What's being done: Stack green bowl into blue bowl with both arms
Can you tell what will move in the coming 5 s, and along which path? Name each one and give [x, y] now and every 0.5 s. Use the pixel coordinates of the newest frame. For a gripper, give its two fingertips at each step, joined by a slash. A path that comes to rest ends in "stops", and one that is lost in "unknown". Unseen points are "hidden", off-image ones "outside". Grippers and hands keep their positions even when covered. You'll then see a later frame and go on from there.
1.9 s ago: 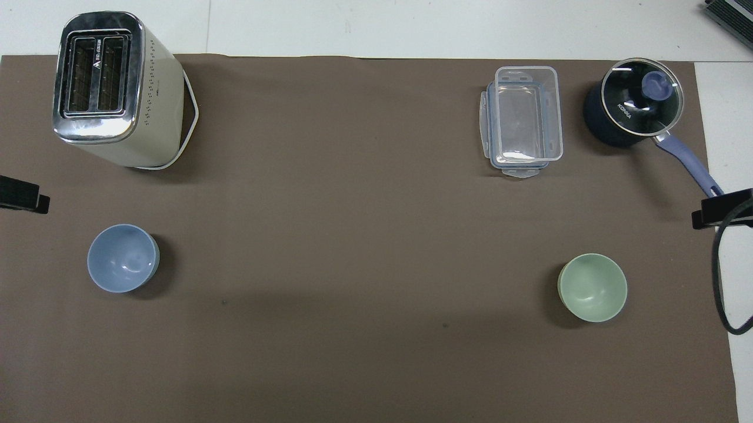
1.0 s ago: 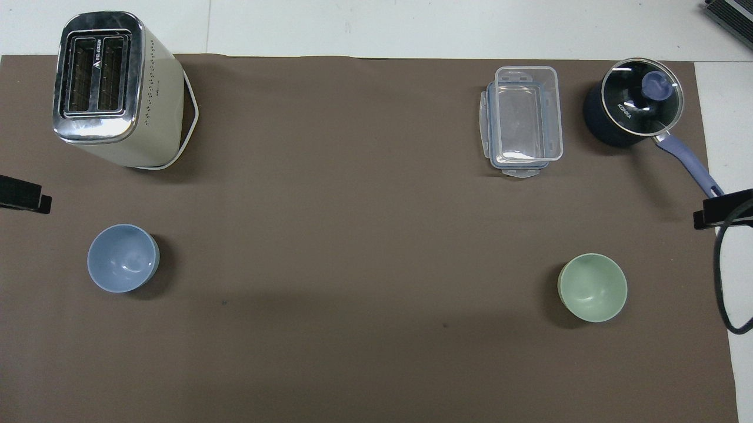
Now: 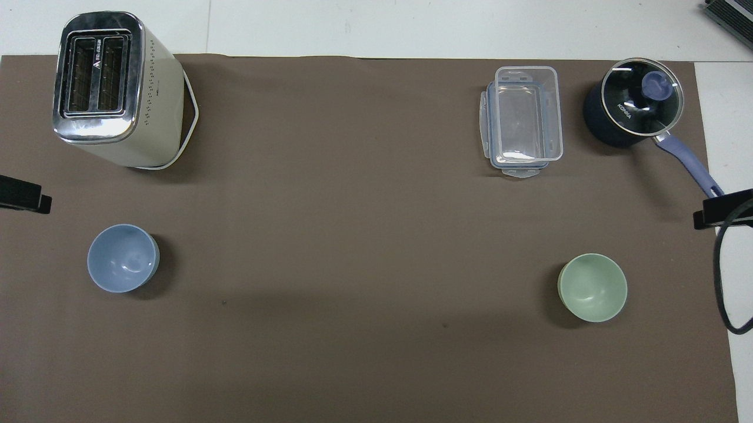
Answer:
robot's left gripper: [41, 203]/outside [41, 204]/outside [42, 204]/outside [41, 203]/outside [43, 206]/outside [48, 211]/outside [43, 219]/outside [53, 231]/outside [71, 239]/[27, 235] [87, 247]/[50, 244] [92, 249]/[59, 246]

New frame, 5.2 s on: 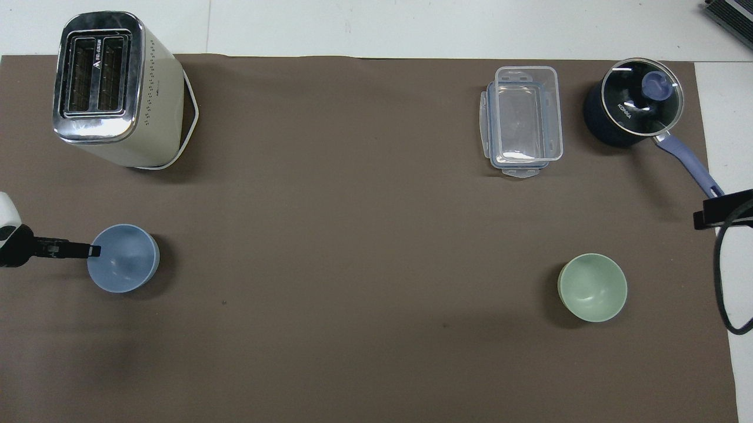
blue bowl: [124, 258] [124, 258] [129, 265] [145, 262] [200, 254] [294, 262] [358, 273] stops
robot's left gripper: [95, 250]/[64, 247] [105, 254]/[84, 253] [105, 259]/[104, 259] [117, 258]/[116, 257] [176, 249]/[174, 249] [289, 262]/[287, 262] [332, 272]/[330, 272] [338, 271]/[326, 272] [332, 252]/[292, 255] [202, 215]/[147, 214] [90, 181]/[26, 179]
robot's right gripper: outside/[701, 220] outside/[701, 220] outside/[701, 220] outside/[701, 220] outside/[701, 221] outside/[687, 230] [698, 242]/[643, 246] [673, 255]/[627, 261] [657, 266]/[614, 274] [644, 272]/[605, 279] [623, 275]/[610, 277]

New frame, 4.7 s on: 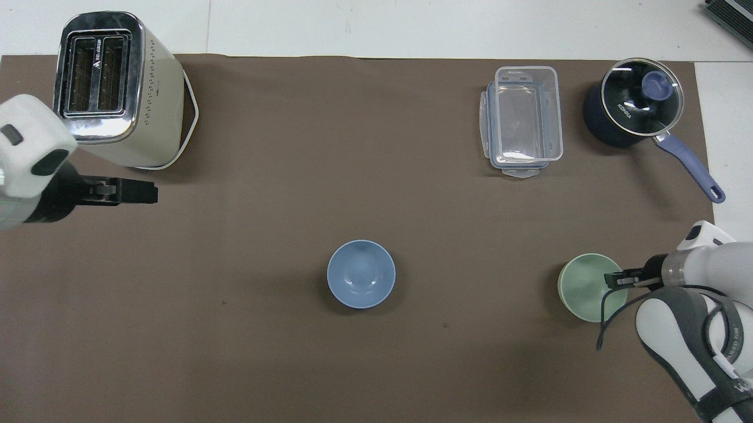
green bowl: [593, 287] [587, 280] [590, 273] [576, 243] [490, 247] [428, 256] [389, 266] [360, 274] stops
robot's left gripper: [151, 193]/[92, 193] [60, 176]/outside [40, 176]/outside [36, 189]/outside [37, 195]/outside stops
robot's right gripper: [632, 274]/[608, 278] [617, 274]/[615, 275] [633, 255]/[631, 256] [616, 235]/[614, 235] [527, 242]/[525, 242] [441, 258]/[439, 258] [404, 267]/[402, 267] [395, 276]/[393, 276] stops

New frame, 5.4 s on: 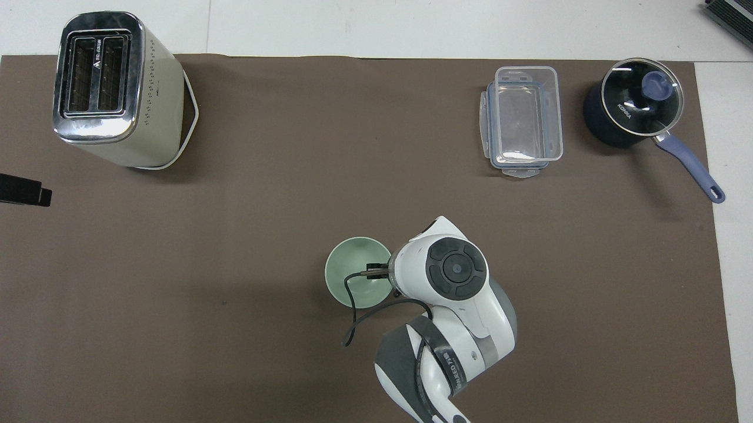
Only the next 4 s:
robot's right gripper: [395, 271]/[393, 271] [395, 271]/[392, 271] [408, 268]/[380, 268] [466, 236]/[419, 232] [564, 233]/[511, 227] [654, 228]/[597, 224] [730, 220]/[671, 215] outside/[752, 212] outside/[739, 211]

